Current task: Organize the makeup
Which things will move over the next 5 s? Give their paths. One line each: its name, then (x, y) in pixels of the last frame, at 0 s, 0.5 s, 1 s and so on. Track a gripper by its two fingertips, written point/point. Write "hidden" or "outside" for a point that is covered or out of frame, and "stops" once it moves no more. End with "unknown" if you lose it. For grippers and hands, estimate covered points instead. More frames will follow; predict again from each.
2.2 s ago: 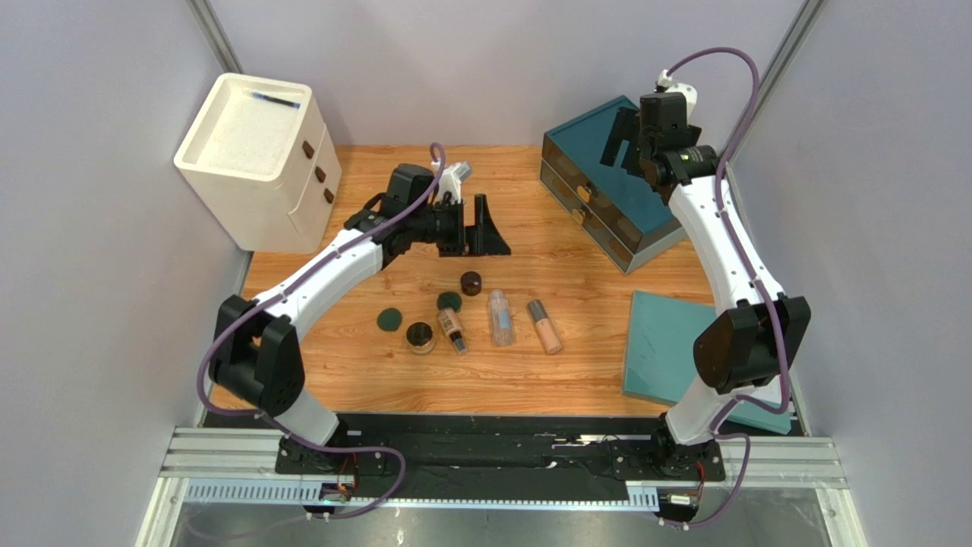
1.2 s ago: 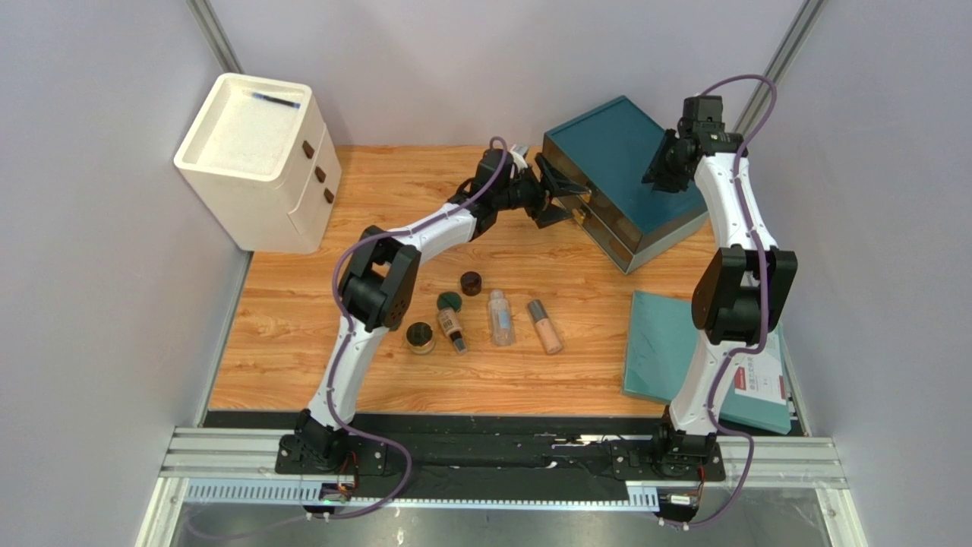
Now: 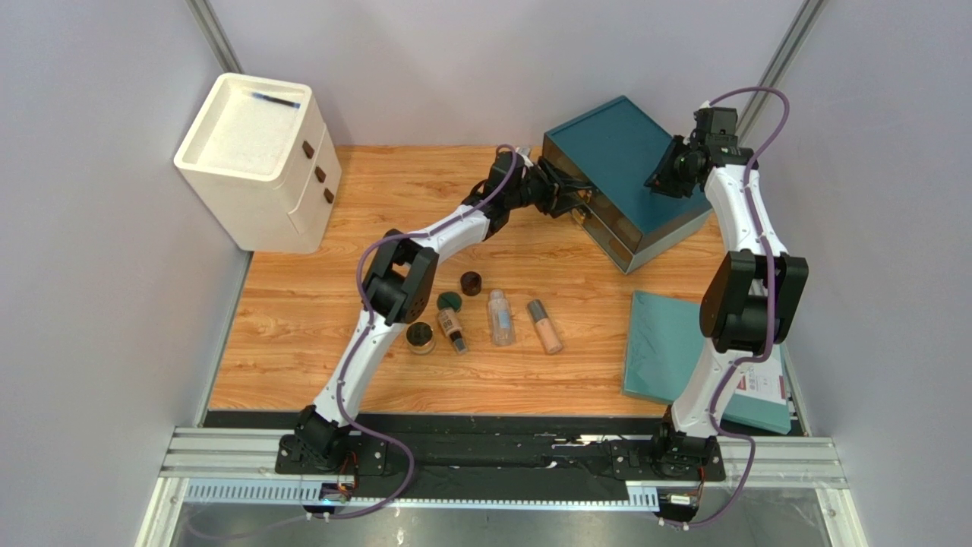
transparent drawer with gold knob: (621, 185) (622, 185) (624, 184) (611, 191) (584, 206) stops
clear bottle: (500, 318) (500, 318) (500, 318) (500, 318) (500, 318) (500, 318) (500, 318) (500, 318) (498, 318) (503, 303) (547, 249)
robot's left gripper: (583, 201)/(589, 186) (583, 205)/(590, 190) (592, 198)/(595, 190) (579, 204)/(582, 196) (547, 226)/(551, 220) (527, 240)/(545, 227) (480, 263)/(510, 258) (476, 317)/(509, 316) (487, 323)/(511, 324) (491, 325)/(499, 326) (544, 249)/(557, 249)

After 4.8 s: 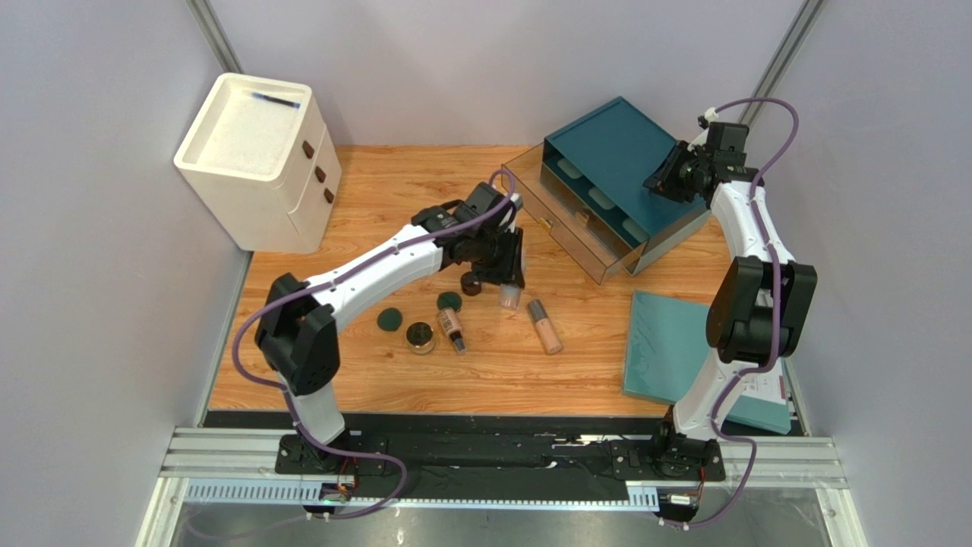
clear bottle: (512, 284) (585, 211) (600, 210) (601, 237) stops
beige foundation bottle with dark tip: (451, 330) (451, 330) (451, 330) (451, 330) (451, 330) (451, 330) (451, 330) (458, 327) (466, 329) (495, 279) (576, 196)
robot's left gripper: (509, 285)/(521, 286) (586, 214)/(598, 211) (599, 216)/(611, 211) (588, 219)/(610, 210) (508, 227)/(535, 220) (443, 334)/(474, 323) (444, 331)/(474, 322) (445, 325)/(470, 318) (459, 328)/(472, 326) (492, 259)/(505, 256) (570, 185)/(580, 179)

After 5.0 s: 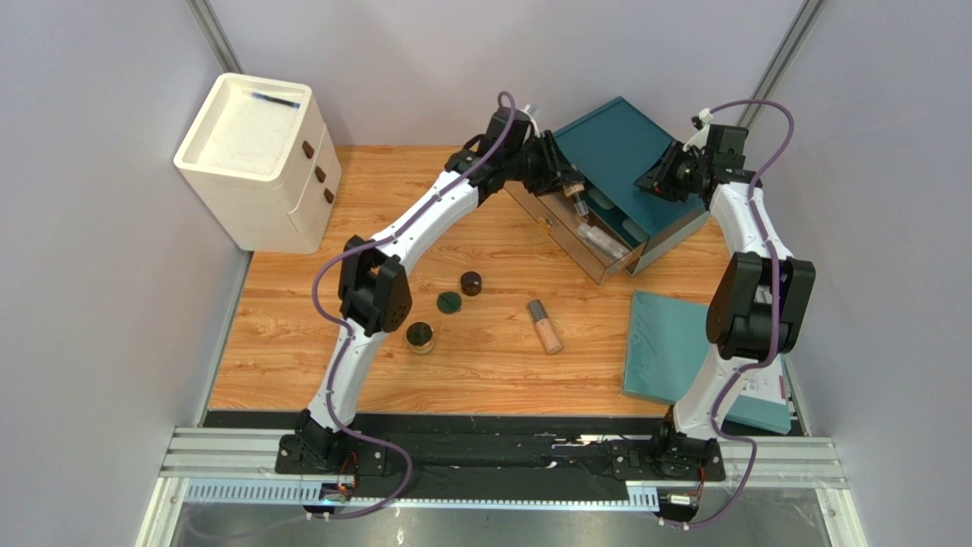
beige foundation bottle with dark tip: (576, 196) (570, 201) (598, 202) hidden hidden (595, 202) (583, 202) (559, 204) (543, 211) stops
peach tube with gray cap: (544, 327) (544, 327) (544, 327) (544, 327) (544, 327) (535, 330) (605, 333) (643, 322) (623, 293) stops
robot's left gripper: (570, 185)/(580, 179) (555, 190)/(568, 179) (536, 206)/(552, 196) (517, 305)/(538, 296) (530, 328)/(552, 322) (525, 341)/(546, 337) (528, 337)/(528, 337) (535, 288)/(535, 288) (523, 281)/(531, 281) (519, 280)/(531, 282) (523, 291)/(536, 292)
robot's right gripper: (635, 187)/(641, 191) (635, 187)/(641, 191) (634, 187)/(640, 191) (634, 187)/(640, 191) (631, 188)/(637, 192) (628, 189)/(634, 193) (624, 191)/(629, 195) (624, 191)/(629, 195) (625, 195)/(631, 199) (640, 188)/(647, 193) (625, 273)/(633, 284)

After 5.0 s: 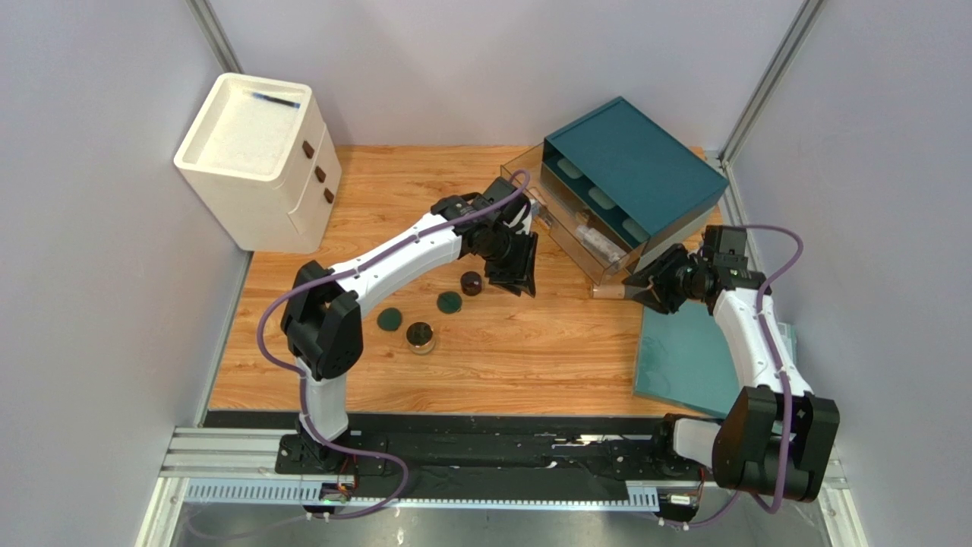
peach tube with gray cap: (620, 290) (620, 289) (620, 282) (617, 287) (609, 293) (613, 290) (616, 274) (610, 236) (575, 216) (583, 233) (578, 239)
robot's left gripper: (522, 293)/(534, 294) (510, 299)/(522, 299) (507, 302)/(519, 303) (504, 300)/(516, 301) (498, 300)/(510, 302) (495, 303)/(506, 304) (495, 303)/(506, 304) (493, 303)/(505, 305) (491, 303)/(502, 305) (488, 301)/(500, 302) (510, 280)/(517, 280)
robot's right gripper: (624, 279)/(633, 294) (631, 285)/(638, 311) (632, 267)/(638, 292) (628, 277)/(634, 299) (620, 284)/(622, 288) (624, 285)/(627, 292) (632, 263)/(636, 270) (638, 208)/(641, 215) (587, 199)/(591, 205) (573, 200)/(582, 212) (598, 176)/(608, 187)

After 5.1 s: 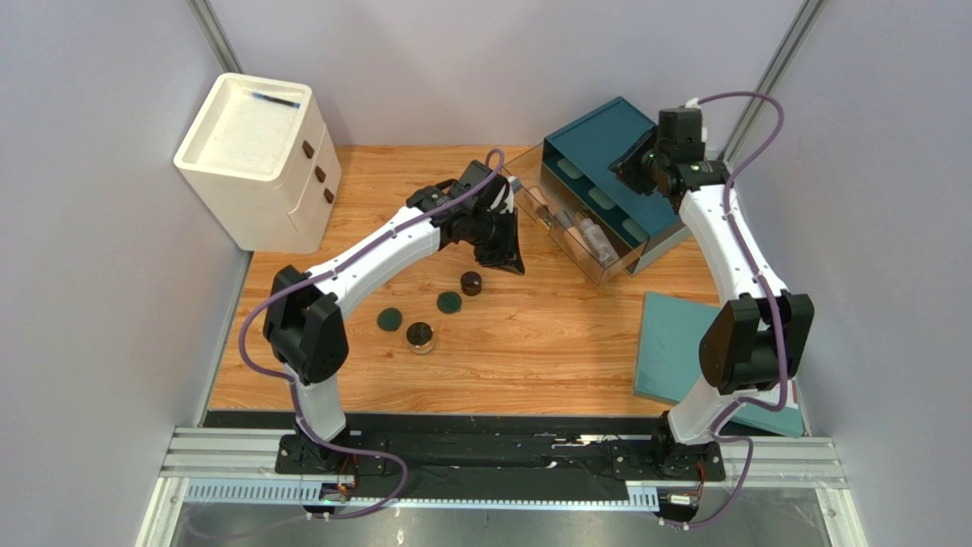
transparent drawer with gold knob: (579, 208) (579, 208) (584, 206) (603, 195) (617, 187) stops
clear bottle: (597, 240) (597, 240) (601, 238) (618, 228) (631, 221) hidden hidden hidden hidden hidden hidden
beige foundation bottle with dark tip: (539, 208) (540, 208) (545, 206) (563, 195) (577, 187) hidden hidden hidden hidden hidden hidden
peach tube with gray cap: (576, 240) (576, 240) (581, 238) (595, 227) (608, 219) hidden hidden hidden hidden hidden hidden
robot's left gripper: (521, 271)/(521, 271) (526, 252)/(526, 252) (547, 230)/(547, 230) (579, 236)/(579, 236) (609, 238)/(609, 238) (623, 228)/(623, 228) (579, 247)/(588, 231) (577, 245)/(587, 221) (570, 228)/(576, 208) (565, 223)/(573, 207) (571, 235)/(579, 219)
robot's right gripper: (614, 165)/(620, 172) (697, 168)/(698, 169) (696, 183)/(697, 183) (687, 181)/(688, 182) stops

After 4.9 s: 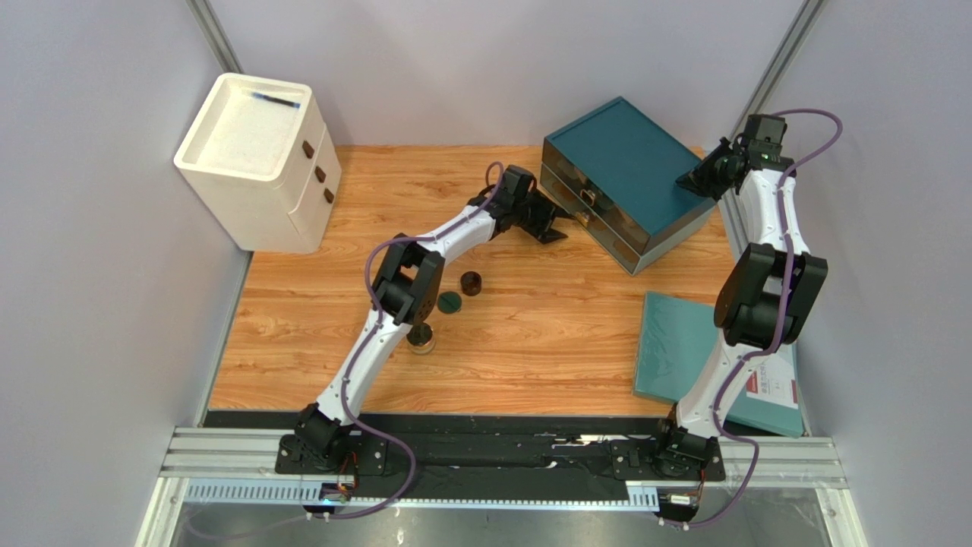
robot's left gripper: (566, 235)/(575, 220) (571, 233)/(579, 217) (573, 233)/(581, 215) (578, 223)/(583, 205) (579, 227)/(586, 210) (581, 221)/(589, 206) (575, 239)/(585, 225) (577, 239)/(587, 224) (579, 236)/(587, 221) stops

